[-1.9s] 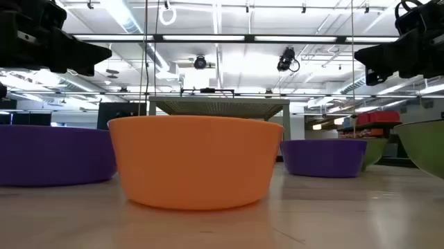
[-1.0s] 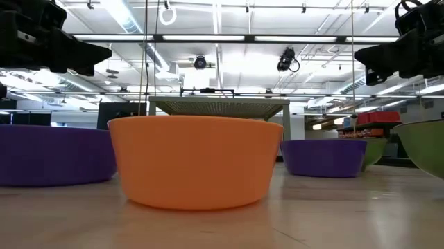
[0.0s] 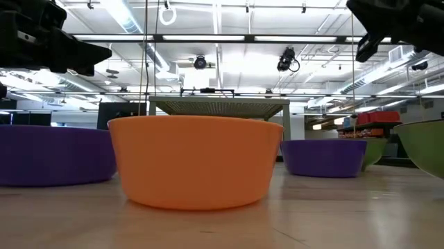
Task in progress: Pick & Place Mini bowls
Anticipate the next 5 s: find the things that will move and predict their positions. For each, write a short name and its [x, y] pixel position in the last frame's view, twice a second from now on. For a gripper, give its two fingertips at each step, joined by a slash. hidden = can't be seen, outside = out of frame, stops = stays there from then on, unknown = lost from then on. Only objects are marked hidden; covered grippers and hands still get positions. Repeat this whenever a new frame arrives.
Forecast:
purple mini bowl: [323, 158] [323, 158] [323, 158] [323, 158] [319, 151] [296, 114] [260, 55] [234, 69] [222, 86] [220, 94] [219, 95]
robot's right gripper: outside/[347, 1] [309, 18]/[306, 23] [334, 42]/[320, 57] [333, 117]/[319, 119] [331, 150]/[320, 147] [330, 148]/[329, 148] [266, 38]/[266, 38] [225, 41]/[226, 41] [217, 89]/[217, 89] [217, 91]/[217, 91] [217, 92]/[218, 92]

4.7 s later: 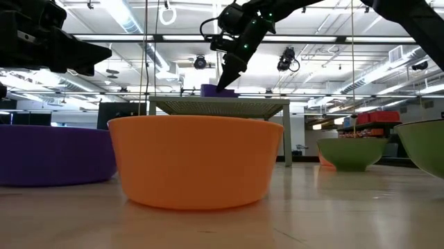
green mini bowl: hidden hidden hidden hidden hidden hidden hidden [232, 29] [256, 70] [257, 95] [257, 95]
robot's right gripper: [217, 91]/[217, 91] [218, 93]/[218, 92] [220, 44]/[219, 48] [226, 77]/[218, 81] [228, 120]/[217, 120] [219, 142]/[211, 139] [219, 133]/[218, 132] [240, 22]/[239, 22] [256, 66]/[256, 65] [255, 91]/[255, 91] [255, 94]/[254, 93]

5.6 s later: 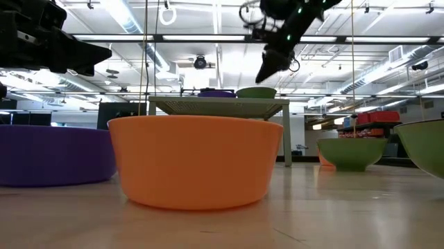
robot's left gripper: [110, 54]/[108, 53] [110, 54]/[108, 53] [110, 49]/[108, 48] outside [117, 71]/[117, 71] [90, 123]/[91, 124] [84, 138]/[86, 141] [94, 140]/[97, 140] [84, 147]/[90, 148] [93, 135]/[93, 135] [151, 51]/[151, 51]
robot's right gripper: [255, 82]/[255, 80] [251, 57]/[249, 61] [277, 73]/[270, 79] [283, 79]/[277, 81] [274, 91]/[270, 91] [275, 92]/[272, 94] [279, 101]/[275, 103] stops

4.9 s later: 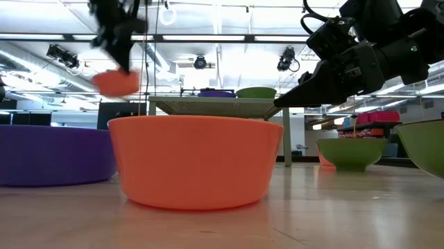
orange mini bowl: [117, 83] [189, 57] [184, 83] [182, 89] stops
robot's left gripper: [133, 69]/[133, 69] [190, 46]/[190, 46] [185, 79]/[185, 79] [188, 81]/[188, 81] [185, 80]/[185, 80] [172, 54]/[172, 51] [160, 30]/[157, 24] [56, 102]/[44, 97] [49, 133]/[31, 133] [53, 137]/[40, 137] [54, 143]/[46, 144]
robot's right gripper: [280, 102]/[276, 103] [279, 101]/[275, 103] [281, 105]/[277, 107] [281, 106]/[277, 107] [281, 106]/[277, 108] [284, 112]/[280, 113] stops

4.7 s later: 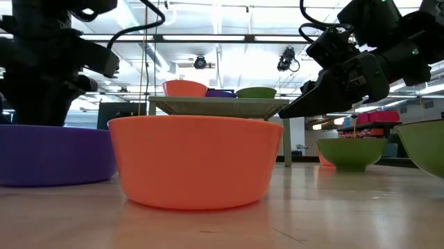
purple mini bowl: hidden hidden [102, 94] [170, 35] [205, 53] [216, 82] [217, 84] [217, 84] [217, 86] stops
robot's left gripper: [54, 142]/[42, 143] [53, 144]/[51, 144] [83, 72]/[83, 72] [178, 4]/[178, 4] [209, 48]/[209, 48] [211, 77]/[211, 77] stops

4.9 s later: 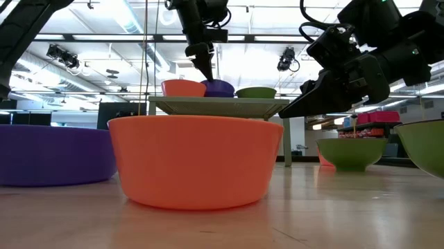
green mini bowl: [352, 154] [352, 154] [352, 154] [352, 154] [352, 154] [352, 154] [352, 154] [352, 154] [352, 154] [349, 153] [321, 117]
robot's left gripper: [212, 79]/[211, 80] [215, 78]/[214, 79] [216, 82]/[216, 82] [220, 75]/[220, 75] [214, 69]/[214, 69] [194, 37]/[194, 37] [163, 69]/[163, 68] [151, 69]/[151, 68] stops
robot's right gripper: [285, 114]/[281, 115] [285, 114]/[281, 115] [285, 114]/[281, 115] [285, 114]/[281, 115] [288, 119]/[283, 120] [291, 115]/[286, 117] [297, 92]/[293, 95] [349, 108]/[343, 110] [364, 147]/[354, 144] [354, 145]/[352, 145] [341, 107]/[341, 107]

